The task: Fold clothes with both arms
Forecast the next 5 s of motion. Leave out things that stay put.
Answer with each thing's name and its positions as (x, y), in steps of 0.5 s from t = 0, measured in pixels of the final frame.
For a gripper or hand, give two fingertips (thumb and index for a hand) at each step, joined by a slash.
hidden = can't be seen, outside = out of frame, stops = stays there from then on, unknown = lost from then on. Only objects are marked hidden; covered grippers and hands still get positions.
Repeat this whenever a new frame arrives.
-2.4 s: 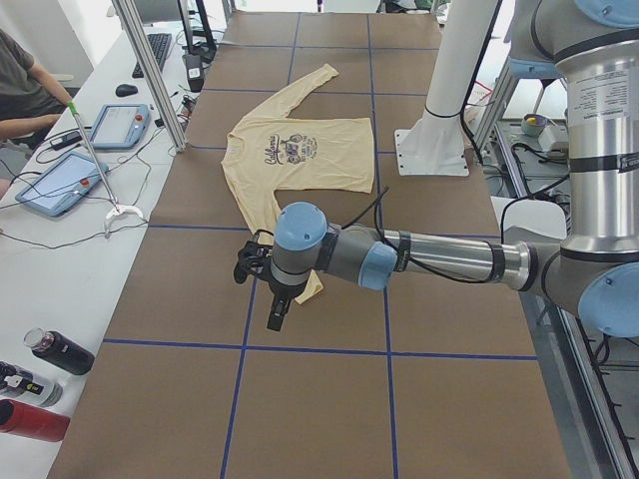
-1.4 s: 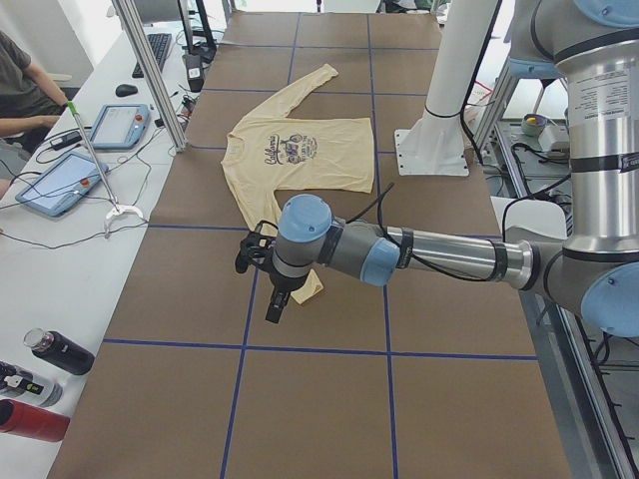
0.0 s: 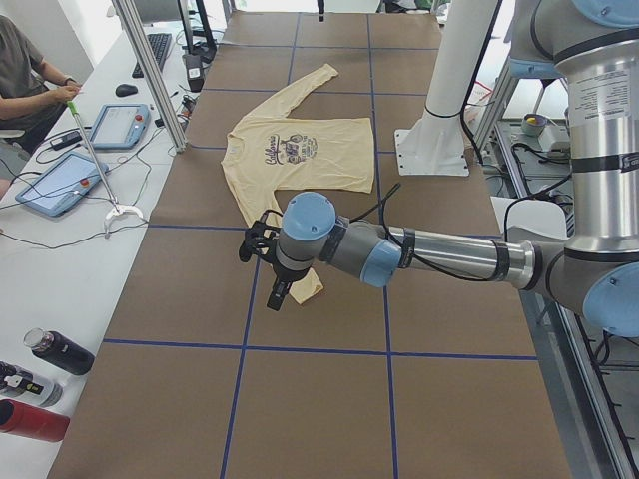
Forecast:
human hand on the left: (75, 88)/(79, 92) (106, 85)/(114, 90) (127, 83)/(137, 89) stops
human hand on the right: (77, 87)/(83, 90) (80, 87)/(86, 90) (82, 88)/(88, 90) (82, 88)/(88, 90) (82, 88)/(88, 90) (82, 88)/(88, 90) (83, 81)/(89, 84) (84, 70)/(90, 74) (88, 60)/(94, 65) (107, 56)/(115, 57) (127, 51)/(137, 50)
robot's right gripper: (322, 25)/(321, 18) (321, 47)/(322, 39) (322, 58)/(325, 50) (323, 64)/(326, 56) (324, 68)/(327, 60) (325, 68)/(327, 65) (323, 65)/(323, 65) (303, 68)/(303, 68) (288, 80)/(288, 80) (270, 90)/(270, 90) (258, 101)/(258, 101)

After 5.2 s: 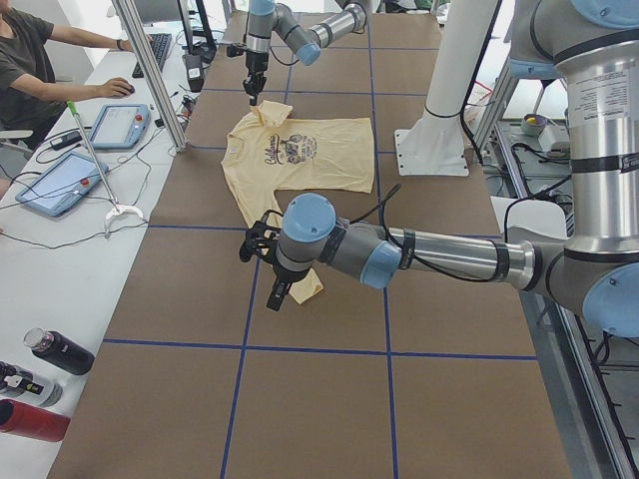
human hand on the left: (125, 83)/(134, 88) (125, 83)/(134, 88) (125, 83)/(134, 88) (125, 83)/(134, 88) (125, 83)/(134, 88) (125, 83)/(134, 88) (125, 83)/(134, 88) (125, 83)/(134, 88) (125, 83)/(134, 88) (111, 89)/(119, 94) (87, 100)/(93, 104)
human hand on the right: (135, 49)/(146, 47) (134, 49)/(145, 47) (134, 49)/(145, 47) (134, 49)/(145, 47) (134, 49)/(145, 47) (134, 49)/(145, 47) (134, 49)/(145, 47) (134, 49)/(145, 47) (134, 49)/(145, 47) (120, 59)/(130, 58) (96, 76)/(104, 77)
robot's left gripper: (275, 302)/(290, 270) (276, 303)/(291, 271) (276, 304)/(291, 272) (277, 305)/(292, 273) (278, 306)/(292, 274) (278, 305)/(292, 273) (274, 291)/(287, 260) (275, 298)/(285, 269) (283, 303)/(290, 282) (296, 306)/(302, 287) (298, 303)/(303, 288)
robot's right gripper: (254, 106)/(254, 106) (254, 116)/(254, 116) (256, 126)/(256, 126) (263, 135)/(263, 135) (260, 139)/(260, 139) (252, 146)/(257, 143) (254, 136)/(264, 131) (273, 111)/(283, 107) (281, 92)/(291, 88) (286, 79)/(296, 73) (291, 74)/(300, 68)

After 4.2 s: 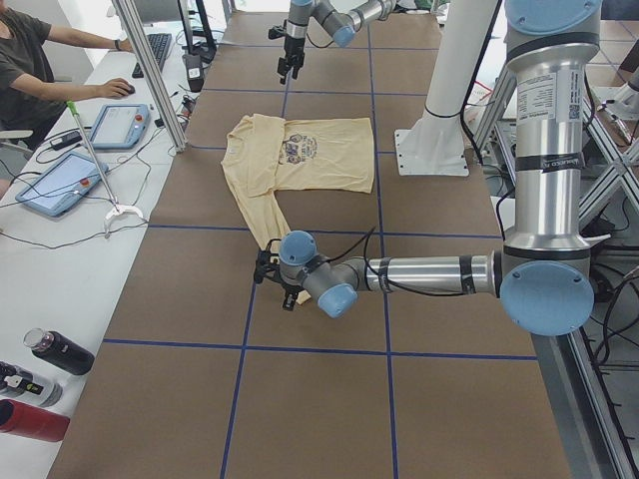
yellow long-sleeved shirt: (288, 170) (288, 170) (288, 170) (288, 170) (288, 170) (288, 169) (289, 165) (290, 162) (292, 158) stops
human hand on the left: (125, 83)/(134, 88) (101, 93)/(108, 98) (77, 104)/(82, 108) (64, 110)/(68, 114) stops
human hand on the right: (134, 49)/(145, 47) (110, 66)/(119, 66) (86, 84)/(93, 85) (73, 93)/(79, 95) stops
robot's left gripper: (290, 305)/(296, 284) (297, 305)/(302, 288) (299, 303)/(304, 289) (300, 304)/(303, 292) (299, 306)/(302, 295) (299, 293)/(299, 293) (288, 223)/(288, 222) (274, 153)/(274, 153) (270, 116)/(270, 116) (267, 92)/(267, 92) (263, 94)/(263, 94)
robot's right gripper: (283, 85)/(294, 80) (288, 76)/(298, 69) (291, 74)/(301, 67) (292, 74)/(301, 67) (291, 74)/(301, 67) (291, 73)/(301, 66) (291, 67)/(301, 61) (294, 63)/(302, 55) (294, 59)/(302, 52) (294, 58)/(302, 49) (294, 51)/(302, 41)

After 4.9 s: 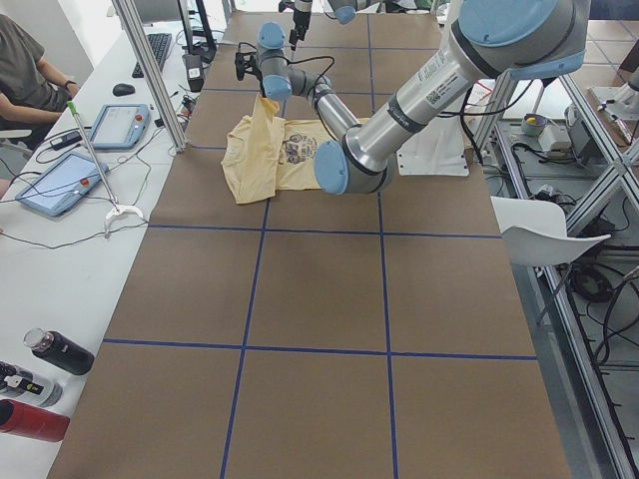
robot's left gripper: (264, 93)/(264, 93) (266, 91)/(266, 91) (266, 95)/(265, 85) (274, 105)/(273, 83) (292, 120)/(292, 96) (294, 125)/(294, 101) (294, 128)/(294, 103) (294, 130)/(294, 106) (294, 130)/(294, 106) (294, 131)/(294, 107) (301, 151)/(298, 128)
robot's right gripper: (293, 51)/(301, 42) (294, 50)/(302, 40) (294, 50)/(302, 41) (297, 57)/(307, 49) (322, 84)/(333, 77) (349, 106)/(362, 100) (360, 117)/(372, 112) (361, 120)/(373, 114) (362, 122)/(372, 117) (366, 120)/(366, 120) (367, 117)/(367, 116)

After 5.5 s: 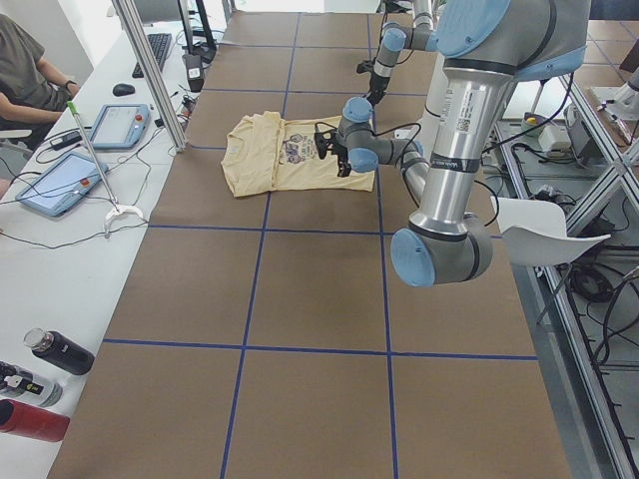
robot's left gripper: (337, 175)/(332, 154) (355, 181)/(349, 161) (371, 189)/(364, 173) (375, 192)/(369, 178) (372, 192)/(367, 180) (370, 192)/(366, 182) (368, 186)/(368, 186) (369, 182)/(369, 181) (377, 170)/(377, 169) (378, 158)/(378, 158) (337, 153)/(337, 153)
robot's right gripper: (367, 114)/(368, 114) (368, 114)/(368, 114) (368, 114)/(368, 113) (368, 113)/(368, 113) (368, 113)/(368, 113) (368, 113)/(368, 113) (368, 113)/(368, 113) (368, 112)/(369, 112) (377, 103)/(377, 103) (374, 93)/(374, 93) (344, 89)/(344, 89)

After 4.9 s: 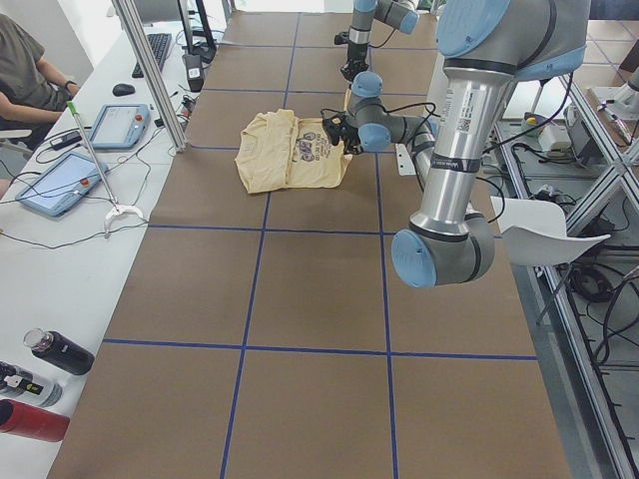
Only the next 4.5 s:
yellow long-sleeved shirt: (296, 150) (289, 150) (283, 150) (277, 151) stops
robot's left gripper: (345, 153)/(344, 153) (314, 153)/(314, 152) (294, 154)/(294, 154) (283, 158)/(283, 158) (271, 161)/(271, 160) (255, 167)/(255, 167) (246, 176)/(245, 176) (244, 180)/(244, 179) (242, 181)/(241, 178) (239, 174)/(238, 171)
robot's right gripper: (350, 90)/(350, 90) (319, 85)/(319, 85) (293, 85)/(293, 85) (274, 85)/(275, 84) (269, 90)/(269, 90) (265, 99)/(266, 98) (264, 104)/(264, 104) (262, 107)/(263, 106) (254, 106)/(261, 104) (260, 102)/(274, 97)

